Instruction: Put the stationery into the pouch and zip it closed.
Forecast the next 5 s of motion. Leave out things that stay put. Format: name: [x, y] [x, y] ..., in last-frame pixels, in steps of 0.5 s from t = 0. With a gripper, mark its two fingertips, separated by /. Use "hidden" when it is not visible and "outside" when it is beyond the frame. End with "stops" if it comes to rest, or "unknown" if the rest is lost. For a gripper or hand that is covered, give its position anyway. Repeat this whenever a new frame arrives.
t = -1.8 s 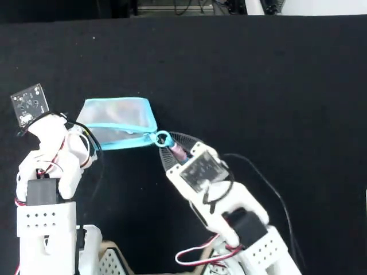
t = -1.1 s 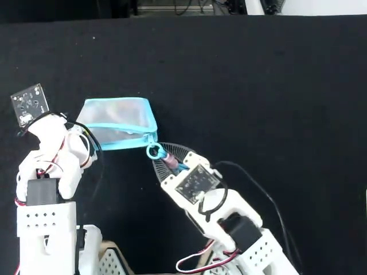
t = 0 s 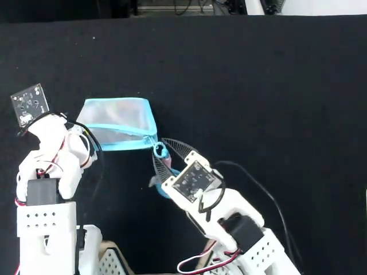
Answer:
right gripper: [153, 150]/[161, 138] [152, 151]/[164, 135] [152, 151]/[166, 132] [152, 151]/[168, 130] [153, 147]/[159, 140] [154, 145]/[157, 141] [148, 141]/[152, 136] [144, 136]/[147, 131] [144, 136]/[151, 123] [147, 142]/[166, 110] [143, 148]/[157, 122]

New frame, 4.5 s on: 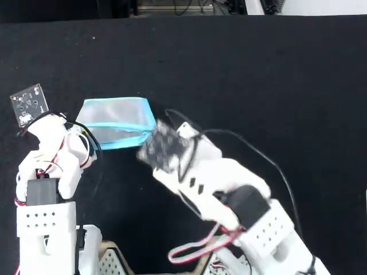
right gripper: [147, 142]/[166, 110] [143, 148]/[157, 122] [150, 151]/[166, 126] [154, 151]/[168, 130] [153, 148]/[161, 136] [152, 147]/[158, 138] [150, 146]/[155, 139] [149, 145]/[153, 140] [153, 142]/[157, 137] [156, 139]/[161, 134] [159, 135]/[163, 130]

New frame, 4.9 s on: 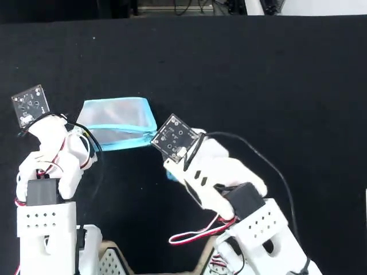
blue-trimmed mesh zipper pouch: [116, 124] [117, 124] [117, 125] [115, 124] [111, 120] [110, 123] [110, 123] [107, 118] [104, 110] [108, 109] [113, 108]
left gripper: [84, 133]/[88, 135] [88, 134]/[93, 136] [91, 135]/[98, 136] [83, 131]/[103, 129] [61, 126]/[91, 119] [36, 130]/[70, 117] [91, 142]/[126, 147] [97, 143]/[128, 150] [84, 124]/[114, 126] [83, 123]/[112, 121] [83, 121]/[110, 115]
right gripper: [159, 136]/[163, 132] [157, 129]/[161, 125] [155, 124]/[159, 120] [154, 126]/[157, 121] [151, 126]/[154, 121] [151, 126]/[154, 121] [151, 126]/[154, 121] [150, 126]/[153, 122] [145, 128]/[149, 123] [137, 128]/[141, 123] [130, 129]/[134, 124]

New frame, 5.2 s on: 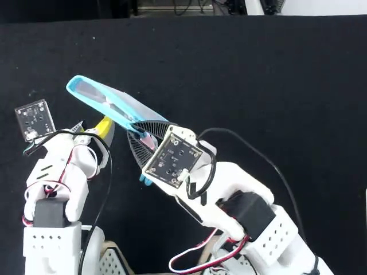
blue-trimmed mesh zipper pouch: [115, 107] [116, 109] [115, 115] [116, 115] [116, 115] [116, 115] [116, 115] [116, 115] [116, 116] [119, 117] [122, 118]
left gripper: [83, 121]/[110, 113] [92, 125]/[120, 121] [109, 135]/[137, 137] stops
right gripper: [127, 129]/[131, 124] [125, 125]/[129, 119] [128, 125]/[134, 116] [134, 138]/[153, 115] [139, 161]/[156, 135] [141, 169]/[156, 144] [141, 159]/[158, 135] [141, 156]/[157, 133] [142, 153]/[156, 130] [145, 148]/[154, 132] [149, 142]/[153, 137]

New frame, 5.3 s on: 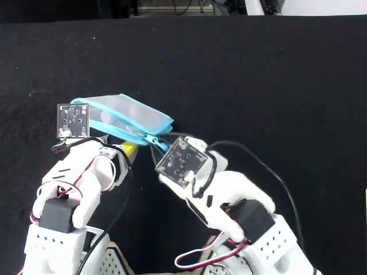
blue-trimmed mesh zipper pouch: [122, 118] [119, 112] [116, 117] [114, 114] [115, 114] [116, 112] [116, 111] [117, 111] [118, 111] [117, 106] [116, 102]
left gripper: [110, 135]/[139, 139] [110, 134]/[138, 135] [108, 135]/[137, 138] [92, 130]/[119, 132] [91, 129]/[117, 130] [90, 128]/[117, 128] [90, 126]/[117, 127] [90, 125]/[117, 126] [90, 125]/[117, 125] [88, 125]/[114, 126] [86, 124]/[111, 126]
right gripper: [151, 140]/[155, 135] [147, 127]/[152, 119] [137, 138]/[139, 128] [135, 140]/[138, 132] [137, 142]/[141, 137] [139, 142]/[143, 136] [142, 141]/[145, 136] [146, 138]/[149, 130] [149, 131]/[151, 119] [135, 132]/[137, 119] [121, 132]/[122, 120]

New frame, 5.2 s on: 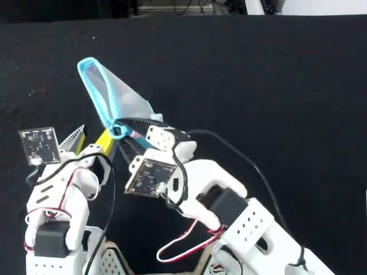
blue-trimmed mesh zipper pouch: [115, 100] [116, 97] [117, 95] [117, 93] [114, 94] stops
left gripper: [85, 124]/[110, 127] [100, 129]/[123, 137] [110, 127]/[129, 140] [105, 126]/[125, 138] [98, 129]/[123, 136] [101, 131]/[124, 138] [103, 133]/[126, 142] [107, 137]/[130, 146] [114, 139]/[134, 152] [106, 129]/[126, 140] [108, 124]/[124, 137]
right gripper: [116, 132]/[116, 120] [120, 128]/[120, 115] [120, 126]/[122, 115] [121, 128]/[123, 117] [122, 130]/[124, 118] stops

